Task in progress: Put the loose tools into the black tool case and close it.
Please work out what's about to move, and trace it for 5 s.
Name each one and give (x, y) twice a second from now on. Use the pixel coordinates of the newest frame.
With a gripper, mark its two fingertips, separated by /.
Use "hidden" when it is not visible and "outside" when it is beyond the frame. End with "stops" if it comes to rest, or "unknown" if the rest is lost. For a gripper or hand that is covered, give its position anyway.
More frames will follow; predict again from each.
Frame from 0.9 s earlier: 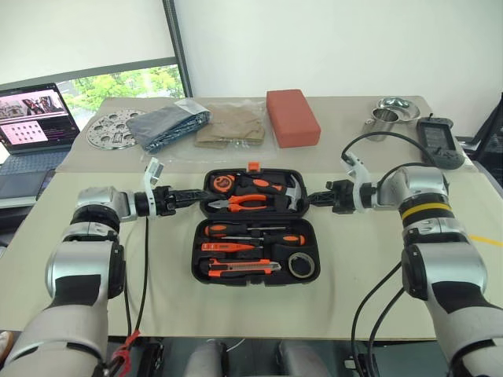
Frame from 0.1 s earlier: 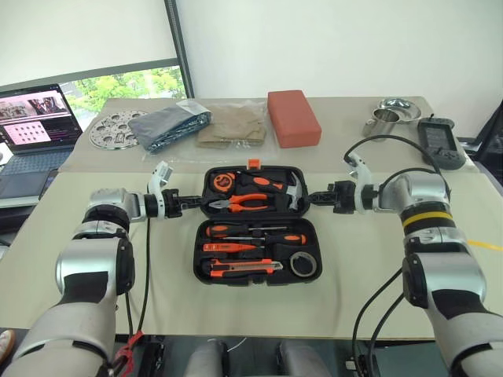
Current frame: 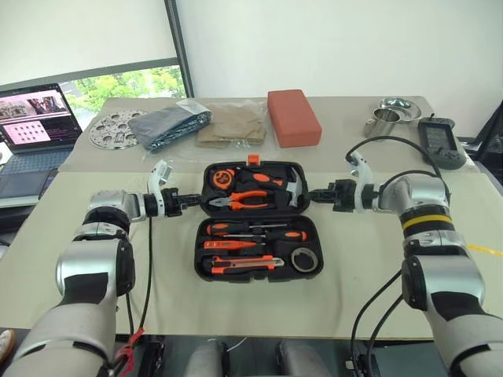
black tool case with orange latch: (258, 221) (256, 210) (255, 198) (254, 226) (252, 240) (254, 239) (260, 234) (266, 226) (265, 225) (261, 225) (259, 225)
left gripper: (219, 197)/(212, 200) (213, 188)/(208, 191) (207, 178)/(204, 181) (176, 201)/(173, 221) (166, 196)/(172, 216) (185, 212)/(190, 220) (201, 235)/(200, 239) (210, 245)/(208, 248) (228, 216)/(226, 218) (252, 205)/(249, 208) (265, 213)/(262, 216)
right gripper: (304, 194)/(306, 197) (308, 189)/(308, 193) (311, 185)/(311, 188) (358, 208)/(350, 233) (364, 232)/(352, 257) (331, 245)/(327, 254) (317, 226)/(318, 229) (316, 189)/(318, 192) (331, 212)/(322, 219) (314, 240)/(303, 248) (289, 245)/(283, 250)

